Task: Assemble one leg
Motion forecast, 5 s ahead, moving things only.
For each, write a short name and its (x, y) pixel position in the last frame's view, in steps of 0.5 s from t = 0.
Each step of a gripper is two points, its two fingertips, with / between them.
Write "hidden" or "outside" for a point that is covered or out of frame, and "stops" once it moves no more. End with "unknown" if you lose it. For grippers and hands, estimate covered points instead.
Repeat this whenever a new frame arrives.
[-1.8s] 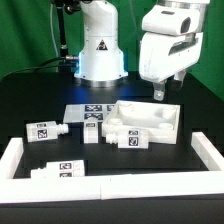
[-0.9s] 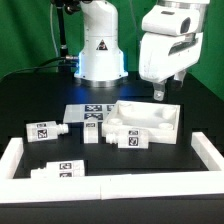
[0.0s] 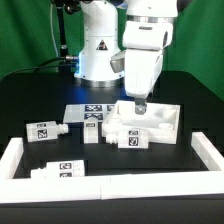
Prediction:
white table leg with tags: (129, 139) (129, 139) (129, 139) (129, 139) (129, 139) (129, 139) (129, 139) (128, 139) (123, 133) (104, 103) (91, 94)
white square tabletop: (143, 121) (143, 121) (143, 121) (143, 121) (143, 121) (144, 121) (145, 120) (146, 119) stops
gripper: (141, 112)/(146, 102) (134, 123)/(131, 113) (127, 128)/(124, 117) (119, 137)/(118, 125) (111, 138)/(111, 127) (115, 143)/(115, 131) (121, 145)/(120, 133) (128, 145)/(128, 135) (118, 138)/(118, 132) (103, 102)/(103, 98) (91, 96)/(92, 92)

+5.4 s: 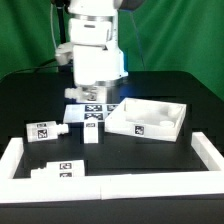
white table leg with tags: (87, 94) (68, 106) (63, 112) (59, 116) stops
gripper: (83, 96)/(84, 92) (66, 109)/(67, 104) (60, 115)/(61, 110) (56, 117)/(58, 112) (56, 120)/(59, 109) (59, 102)/(74, 92) (58, 104)/(68, 93) (69, 98)/(90, 92) (79, 97)/(104, 93) (92, 96)/(120, 94) (102, 103)/(131, 102)

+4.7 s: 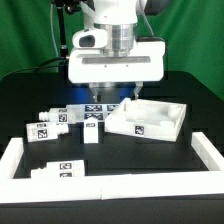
white square tabletop: (147, 119) (147, 119) (147, 119) (147, 119) (147, 119) (147, 119) (148, 118) (145, 113) (140, 104) (147, 120) (154, 136)
gripper: (101, 101)/(130, 100) (102, 103)/(131, 102) (110, 107)/(136, 109) (107, 107)/(132, 111) (111, 113)/(136, 117) (114, 115)/(128, 117) (120, 116)/(122, 116) (104, 101)/(106, 101) (103, 102)/(105, 102) (105, 124)/(108, 124) (109, 128)/(111, 128)

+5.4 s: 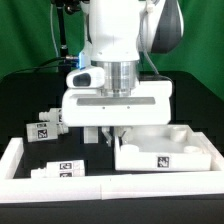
white square tabletop: (160, 149) (163, 153) (165, 156) stops
gripper: (112, 143)/(115, 143) (118, 161)/(121, 161) (118, 161)/(121, 161) (109, 153)/(129, 153) (93, 121)/(127, 120) (85, 120)/(118, 118) (80, 118)/(111, 116) (74, 123)/(104, 122) (76, 121)/(106, 121) (76, 125)/(106, 125) (76, 129)/(106, 130)

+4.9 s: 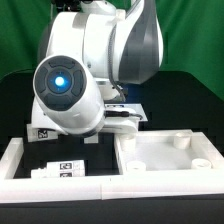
white table leg with tags: (91, 131) (91, 130) (92, 124) (97, 112) (126, 104) (149, 104) (173, 109) (192, 117) (195, 122) (196, 124) (209, 133)
gripper: (76, 129)/(106, 130) (81, 130)/(102, 131) (85, 130)/(98, 131) (90, 107)/(104, 107) (117, 105)/(133, 106) (141, 91)/(158, 91) (167, 104)/(185, 103) (181, 105)/(199, 104) (186, 113)/(204, 112) (183, 111)/(201, 110) (202, 123)/(219, 122)

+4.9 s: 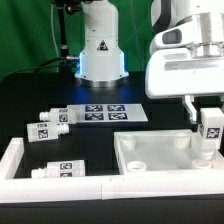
white table leg with tags: (210, 133) (204, 136) (207, 141) (208, 143) (205, 143) (205, 144) (206, 144) (209, 144) (209, 144) (208, 144) (200, 142)
gripper: (201, 122)/(218, 121) (195, 126)/(212, 125) (197, 130)/(214, 129) (198, 132)/(215, 132) (195, 133)/(212, 132) (195, 134)/(212, 133) (187, 134)/(220, 133) (184, 134)/(222, 133) (183, 133)/(222, 132) (180, 135)/(220, 135) (192, 135)/(210, 135)

